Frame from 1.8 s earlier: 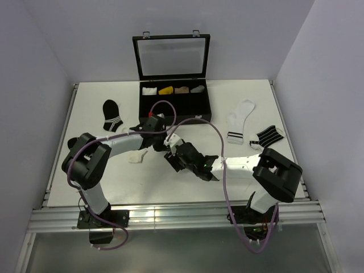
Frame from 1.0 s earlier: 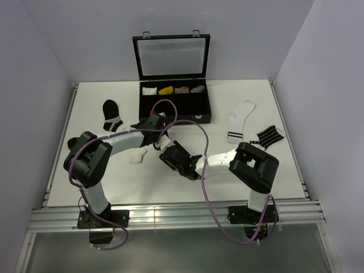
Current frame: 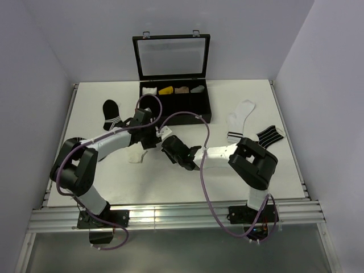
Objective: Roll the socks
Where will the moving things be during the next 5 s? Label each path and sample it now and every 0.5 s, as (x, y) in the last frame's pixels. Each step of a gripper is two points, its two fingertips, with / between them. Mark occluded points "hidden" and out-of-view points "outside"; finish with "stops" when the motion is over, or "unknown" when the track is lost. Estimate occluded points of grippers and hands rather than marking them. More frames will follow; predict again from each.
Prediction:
white pinstriped sock: hidden (169, 148) hidden hidden hidden hidden hidden (193, 108) hidden (199, 103) (196, 100)
robot's left gripper: (156, 146)/(169, 140) (162, 151)/(172, 144) (168, 148)/(170, 147) (170, 147)/(170, 147) (170, 148)/(170, 148) (164, 150)/(171, 146) (136, 133)/(148, 121) (106, 128)/(122, 117) (86, 129)/(105, 117) (84, 130)/(102, 119) (84, 130)/(102, 119)
robot's right gripper: (173, 153)/(173, 153) (173, 154)/(174, 153) (173, 155)/(174, 154) (172, 159)/(179, 154) (173, 159)/(179, 153) (174, 157)/(176, 156) (186, 152)/(189, 151) (199, 106)/(202, 105) (201, 93)/(204, 93) (197, 102)/(200, 102) (199, 108)/(202, 107)

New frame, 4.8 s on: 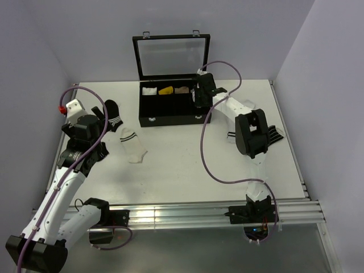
white pinstriped sock: (196, 99) (196, 103) (195, 106) (197, 106) stops
robot's right gripper: (197, 104)/(200, 104) (199, 110)/(202, 108) (201, 112)/(203, 110) (203, 112)/(205, 110) (208, 110)/(210, 108) (206, 109)/(208, 107) (202, 112)/(203, 110) (200, 113)/(203, 110) (199, 113)/(203, 109) (201, 113)/(202, 112) (205, 113)/(206, 112)

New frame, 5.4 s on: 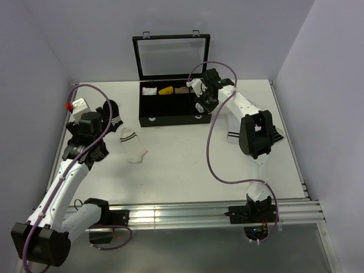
robot's right gripper: (207, 112)/(209, 111) (204, 114)/(205, 112) (202, 114)/(204, 112) (201, 114)/(203, 112) (200, 114)/(204, 110) (200, 114)/(205, 108) (200, 113)/(206, 107) (203, 111)/(204, 110) (205, 113)/(205, 113) (201, 111)/(205, 107) (200, 104)/(202, 103)

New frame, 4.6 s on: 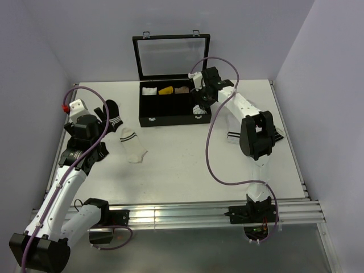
white sock with two black bands: (239, 121) (239, 121) (239, 121) (239, 121) (239, 121) (239, 121) (239, 121) (239, 121) (239, 121) (233, 126) (209, 145)
robot's left gripper: (86, 130)/(105, 120) (86, 130)/(105, 120) (87, 130)/(105, 120) (86, 130)/(104, 120) (87, 130)/(105, 120) (87, 129)/(106, 120) (83, 129)/(101, 118) (80, 134)/(98, 122) (83, 135)/(102, 124) stops
robot's right gripper: (200, 108)/(204, 105) (200, 105)/(200, 105) (200, 109)/(201, 108) (203, 104)/(204, 103) (204, 113)/(206, 112) (211, 91)/(215, 89) (228, 99)/(241, 98) (222, 123)/(239, 125) (227, 133)/(240, 138) (218, 135)/(231, 140) (179, 161)/(193, 164)

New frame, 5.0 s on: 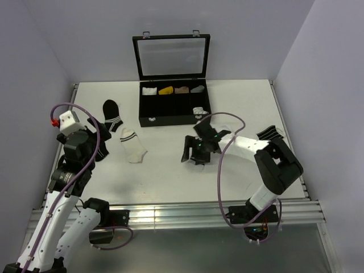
white sock with two black bands: (209, 145) (200, 152) (200, 152) (193, 151) (193, 150) stops
robot's left gripper: (84, 135)/(103, 124) (94, 133)/(112, 124) (105, 135)/(123, 129) (105, 135)/(123, 129) (108, 138)/(126, 131) (108, 138)/(125, 131) (108, 138)/(125, 131) (110, 139)/(127, 132) (131, 147)/(145, 139) (151, 156)/(163, 147) (160, 161)/(170, 153)
robot's right gripper: (183, 160)/(196, 162) (176, 150)/(189, 148) (180, 158)/(189, 155) (170, 153)/(178, 150) (172, 171)/(178, 165) (176, 172)/(180, 166) (174, 173)/(178, 168) (174, 171)/(174, 171) (171, 169)/(171, 169) (173, 165)/(173, 165) (174, 166)/(174, 166)

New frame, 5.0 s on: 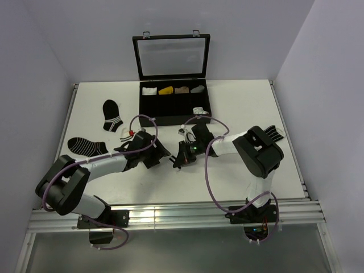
robot's left gripper: (159, 161)/(169, 153) (165, 160)/(173, 153) (168, 160)/(172, 156) (167, 160)/(167, 160) (165, 160)/(165, 160) (165, 160)/(165, 160) (166, 160)/(166, 160) (166, 160)/(166, 160) (166, 160)/(166, 160) (158, 161)/(167, 153) (157, 164)/(164, 157)
robot's right gripper: (174, 166)/(174, 166) (175, 164)/(175, 164) (175, 165)/(175, 165) (175, 164)/(176, 164) (167, 168)/(171, 166) (169, 165)/(175, 161) (168, 173)/(174, 168) (168, 172)/(172, 168) (172, 168)/(172, 168) stops

